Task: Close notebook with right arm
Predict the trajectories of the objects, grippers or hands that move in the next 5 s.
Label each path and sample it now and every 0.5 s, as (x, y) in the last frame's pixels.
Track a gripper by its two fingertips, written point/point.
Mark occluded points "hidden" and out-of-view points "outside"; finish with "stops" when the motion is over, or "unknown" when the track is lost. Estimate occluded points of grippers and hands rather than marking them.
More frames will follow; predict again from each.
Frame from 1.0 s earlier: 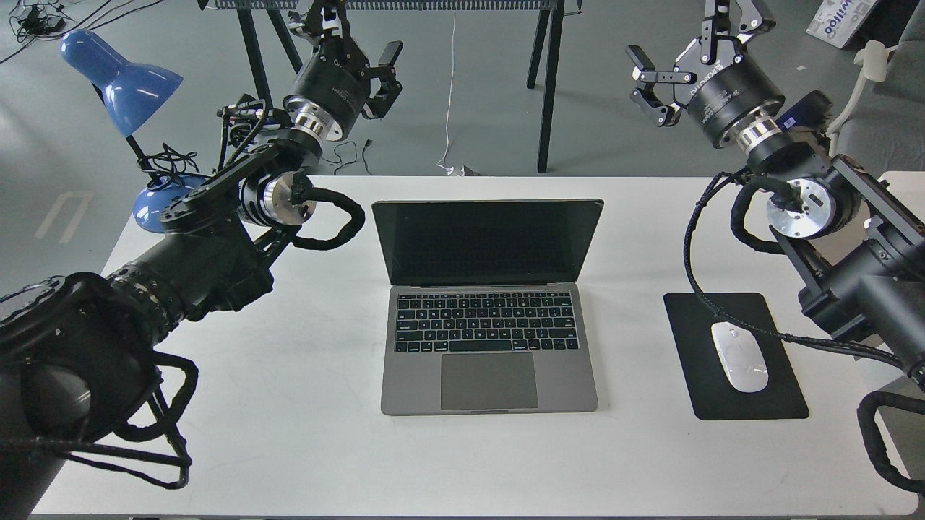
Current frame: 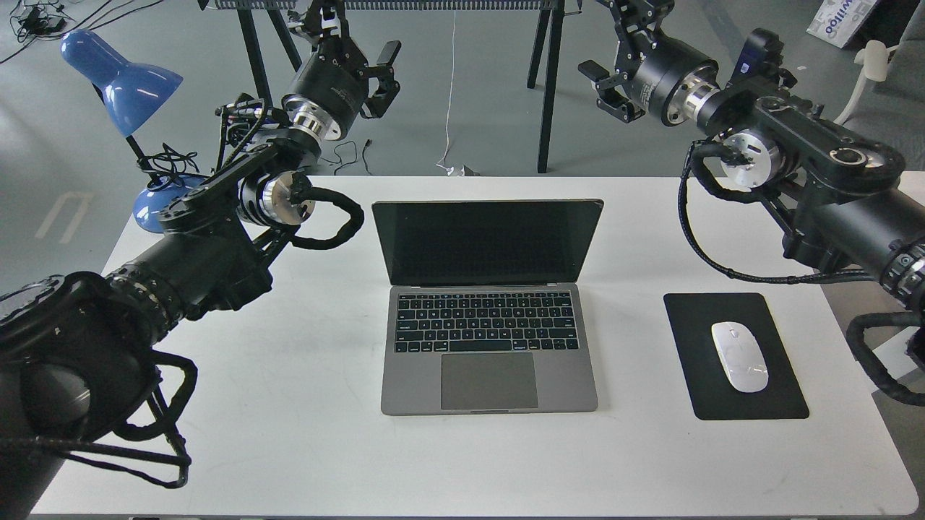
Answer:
gray laptop: (488, 308) (488, 308) (488, 309) (488, 318) (488, 331) (488, 347) stops
robot's right gripper: outside/(587, 56) (502, 69)/(531, 116) (490, 110)/(521, 152) (435, 154)/(470, 195) (448, 190)/(482, 231) (455, 284)/(491, 319) (470, 332)/(506, 364) (480, 343)/(516, 374) (453, 274)/(484, 312) outside/(612, 50) outside/(623, 62)

